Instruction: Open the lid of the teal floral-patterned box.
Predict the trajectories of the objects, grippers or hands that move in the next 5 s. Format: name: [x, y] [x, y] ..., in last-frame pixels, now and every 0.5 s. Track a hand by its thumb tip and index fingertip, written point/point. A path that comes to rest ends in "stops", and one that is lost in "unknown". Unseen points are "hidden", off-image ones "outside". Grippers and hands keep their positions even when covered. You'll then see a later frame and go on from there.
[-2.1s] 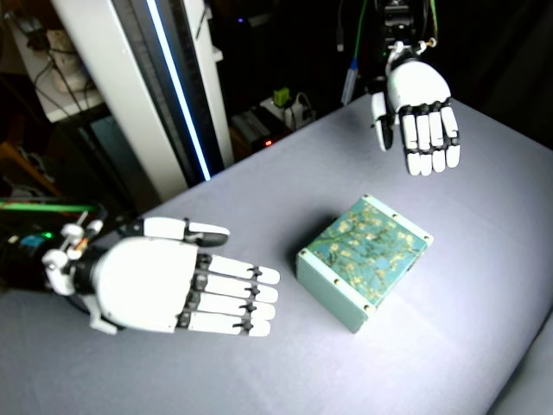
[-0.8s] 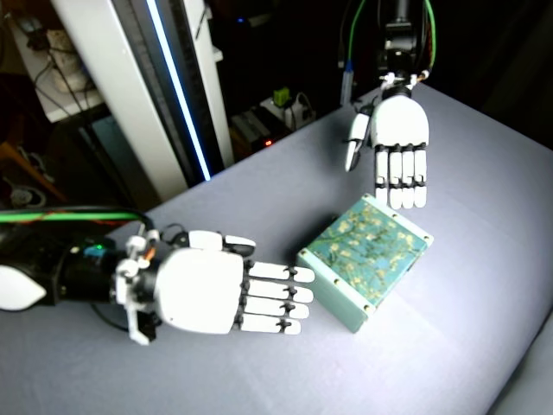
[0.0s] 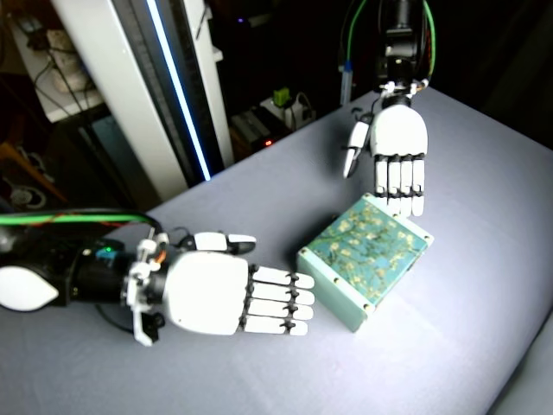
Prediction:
teal floral-patterned box: [363, 261] [363, 261] [365, 259] [366, 258] [368, 256] [372, 253] [375, 251] stops
left robot hand: [255, 242]/[313, 282] [256, 245]/[312, 281] [257, 230]/[316, 268] [261, 225]/[318, 269] [263, 225]/[321, 268] [270, 222]/[330, 265] [278, 221]/[340, 268] [286, 220]/[350, 268] [295, 215]/[362, 260] [285, 220]/[349, 259] [267, 226]/[326, 262]
right robot hand: [346, 176]/[381, 214] [348, 178]/[381, 215] [358, 177]/[390, 213] [360, 175]/[396, 210] [362, 173]/[403, 208] [367, 170]/[418, 203] [366, 168]/[429, 201] [363, 169]/[435, 202] [359, 172]/[435, 206] [363, 166]/[425, 197] [367, 158]/[407, 189]

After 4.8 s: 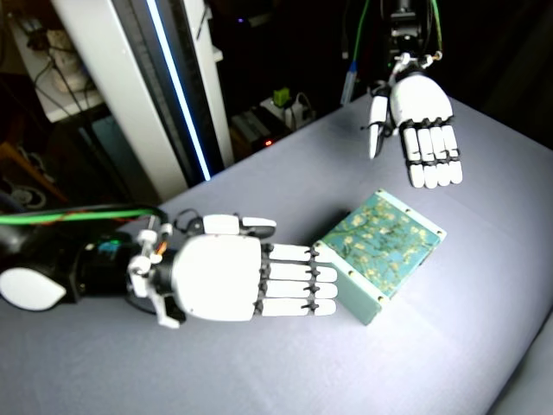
teal floral-patterned box: [377, 255] [377, 255] [379, 257] [382, 259] [387, 259] [388, 256] [386, 252] [384, 248] [364, 238] [351, 233] [354, 233]
left robot hand: [275, 227]/[334, 255] [256, 226]/[314, 272] [261, 228]/[318, 270] [266, 231]/[321, 267] [272, 226]/[327, 265] [273, 221]/[330, 261] [271, 215]/[329, 256] [269, 210]/[328, 251] [265, 212]/[323, 247] [253, 213]/[308, 248] [247, 210]/[302, 246]
right robot hand: [372, 157]/[418, 187] [360, 159]/[391, 193] [360, 167]/[392, 200] [359, 175]/[394, 207] [363, 172]/[405, 204] [363, 169]/[408, 201] [361, 166]/[407, 197] [360, 163]/[406, 193] [357, 159]/[397, 190] [354, 149]/[387, 183] [353, 145]/[384, 179]

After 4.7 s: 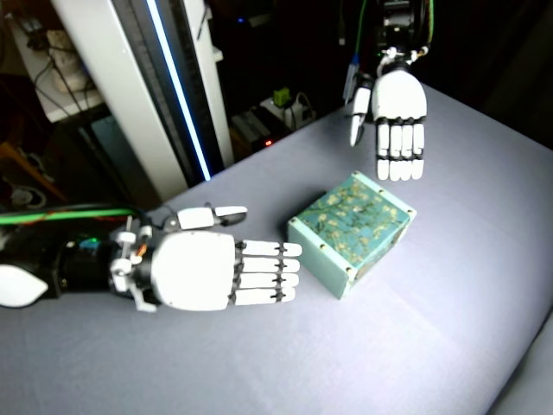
teal floral-patterned box: [351, 233] [356, 233] [361, 233] [366, 232] [370, 231] [373, 231] [376, 232] [379, 234] [381, 235] stops
left robot hand: [245, 212]/[301, 250] [248, 209]/[304, 243] [250, 207]/[306, 237] [257, 202]/[315, 232] [266, 193]/[327, 231] [274, 195]/[339, 234] [286, 201]/[354, 241] [296, 209]/[365, 250] [303, 214]/[371, 258] [309, 219]/[377, 266] [313, 224]/[379, 271]
right robot hand: [353, 144]/[383, 179] [353, 145]/[385, 179] [354, 145]/[387, 179] [359, 143]/[398, 176] [363, 143]/[413, 171] [369, 147]/[428, 169] [383, 159]/[443, 176] [390, 166]/[453, 181] [394, 169]/[459, 185] [397, 172]/[465, 189] [400, 173]/[469, 191]

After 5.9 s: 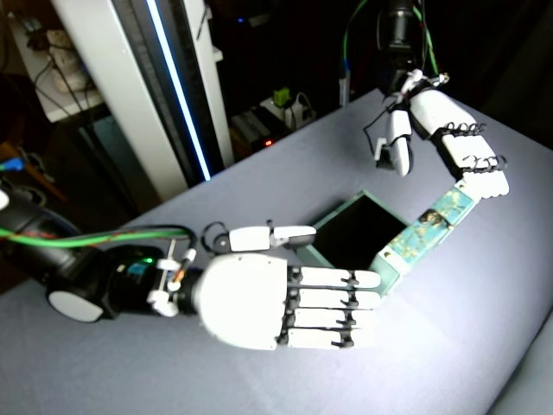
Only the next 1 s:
left robot hand: [314, 233]/[379, 279] [314, 234]/[379, 282] [294, 201]/[367, 244]
right robot hand: [404, 175]/[474, 195] [406, 169]/[480, 188] [430, 112]/[518, 97]

